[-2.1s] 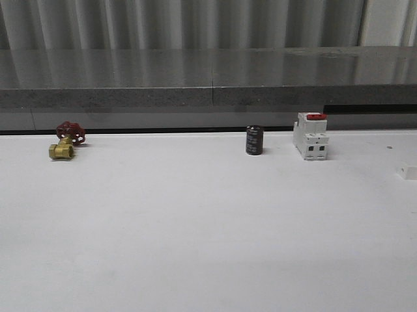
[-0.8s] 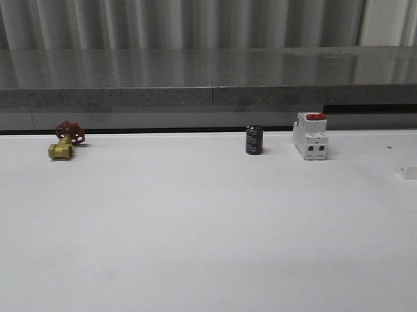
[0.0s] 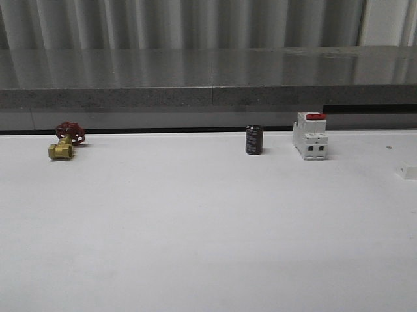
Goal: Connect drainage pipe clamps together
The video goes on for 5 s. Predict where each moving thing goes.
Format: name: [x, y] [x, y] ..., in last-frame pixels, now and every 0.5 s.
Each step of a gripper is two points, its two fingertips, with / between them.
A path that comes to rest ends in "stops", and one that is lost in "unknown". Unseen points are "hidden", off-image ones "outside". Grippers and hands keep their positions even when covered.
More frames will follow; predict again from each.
robot's left gripper: outside outside outside outside outside outside outside outside [29, 144]/[41, 143] [103, 177]/[116, 176] [107, 196]/[120, 195]

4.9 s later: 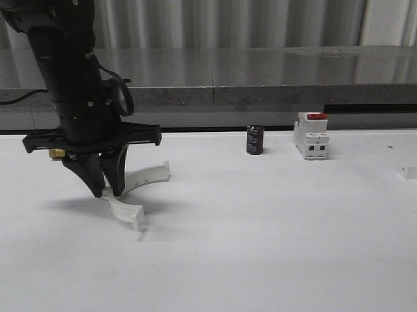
robot's left gripper: [106, 194]/[119, 193] [108, 194]/[123, 193] [97, 176]/[135, 174] [2, 39]/[42, 35] outside outside stops

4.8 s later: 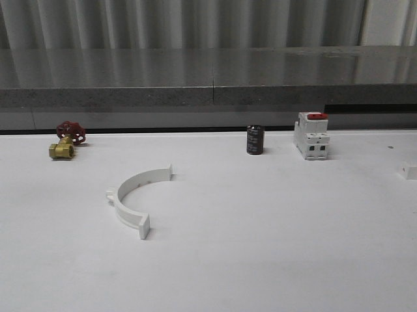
white half-ring pipe clamp: [416, 192] [416, 192] [416, 192] [416, 192] [404, 175] [335, 150] [245, 160] [214, 179] [202, 188] [190, 197] [187, 197]
robot's right gripper: outside outside outside outside outside [359, 158]/[376, 160] [246, 160]/[262, 162] [224, 181]/[239, 183] [213, 200]/[228, 202] [208, 198]/[223, 200] [205, 198]/[220, 201]

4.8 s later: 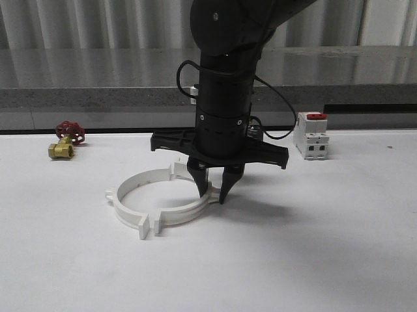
robot's right gripper: [207, 197]/[221, 200] [204, 199]/[219, 201] [203, 200]/[218, 203] [202, 200]/[219, 203] [195, 198]/[224, 203] [239, 120]/[269, 122] outside outside stops

